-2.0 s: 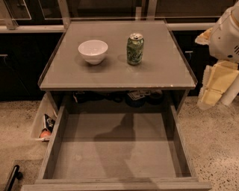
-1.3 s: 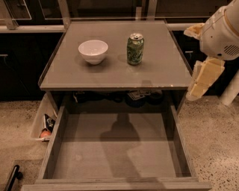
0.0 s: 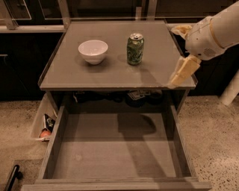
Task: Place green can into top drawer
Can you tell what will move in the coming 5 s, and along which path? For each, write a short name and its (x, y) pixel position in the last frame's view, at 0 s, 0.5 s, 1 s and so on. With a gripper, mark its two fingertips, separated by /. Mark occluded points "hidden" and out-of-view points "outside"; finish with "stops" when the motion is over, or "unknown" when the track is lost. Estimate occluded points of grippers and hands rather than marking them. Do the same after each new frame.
robot gripper with yellow fingers: (169, 87)/(171, 30) (161, 81)/(165, 32) (152, 75)/(159, 33) (145, 71)/(153, 34) (139, 68)/(149, 32) (136, 65)/(145, 30) (133, 60)/(141, 33) (131, 55)/(137, 37) (132, 53)/(137, 37) (133, 52)/(138, 37) (139, 52)/(144, 35)

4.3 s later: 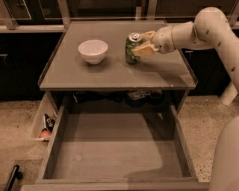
green can: (134, 48) (136, 48) (144, 47) (158, 50) (168, 61) (174, 72) (173, 79) (165, 92) (156, 106) (152, 117) (148, 124)
robot gripper with yellow fingers: (132, 51)/(137, 37) (136, 52)/(141, 36) (145, 52)/(150, 33) (158, 58)/(163, 34) (168, 69)/(172, 44) (174, 80)/(178, 54) (173, 87)/(178, 62) (165, 98)/(170, 76) (156, 112)/(161, 92) (151, 122)/(156, 104) (147, 130)/(152, 112)

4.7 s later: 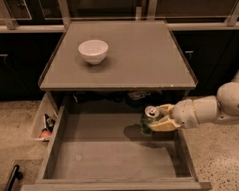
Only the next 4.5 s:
green can: (150, 121) (147, 126) (145, 131) (145, 132) (144, 133) stops
robot gripper with yellow fingers: (149, 126)/(154, 108) (147, 132)/(151, 114) (144, 138)/(148, 119) (143, 139)/(148, 120) (142, 140)/(147, 121) (141, 144)/(147, 122) (143, 152)/(150, 117) (147, 158)/(154, 108) (156, 156)/(156, 99) (165, 154)/(157, 90)

